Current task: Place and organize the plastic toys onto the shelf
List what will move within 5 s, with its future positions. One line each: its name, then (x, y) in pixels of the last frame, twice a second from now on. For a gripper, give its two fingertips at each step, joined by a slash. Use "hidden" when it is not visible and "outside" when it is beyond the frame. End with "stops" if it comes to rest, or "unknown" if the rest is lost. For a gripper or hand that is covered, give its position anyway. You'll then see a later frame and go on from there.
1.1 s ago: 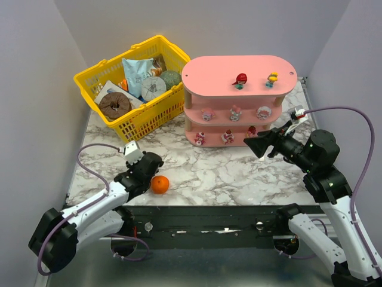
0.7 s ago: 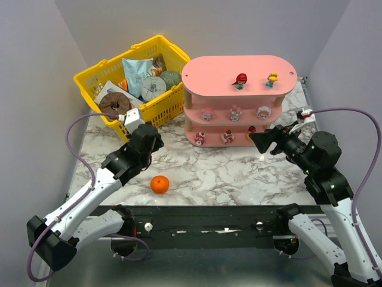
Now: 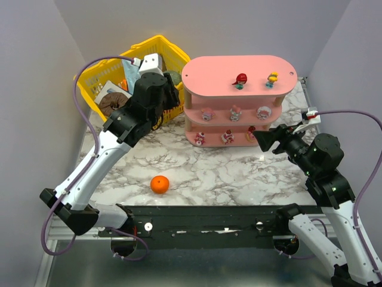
robot's left gripper: (166, 92)/(176, 91) (176, 79)/(185, 76) (185, 74)/(195, 69) (188, 78)/(198, 74) (189, 78)/(199, 73) (192, 76)/(202, 72) (196, 74)/(206, 70) (197, 75)/(207, 71) (197, 78)/(206, 74) (199, 76)/(209, 73) (199, 75)/(210, 71)

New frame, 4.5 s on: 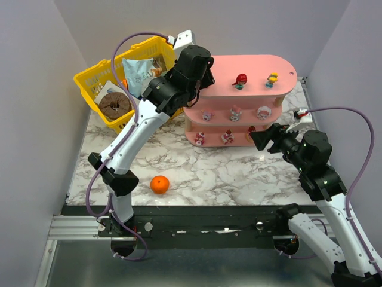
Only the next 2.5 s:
robot's left gripper: (199, 76)/(209, 73) (199, 75)/(210, 71) (198, 75)/(210, 71) (197, 72)/(212, 67) (190, 64)/(208, 60) (159, 103)/(183, 103)
robot's right gripper: (251, 132)/(266, 131) (251, 132)/(266, 131) (251, 132)/(265, 131) (251, 131)/(265, 130) (251, 131)/(265, 130) (259, 123)/(278, 125)

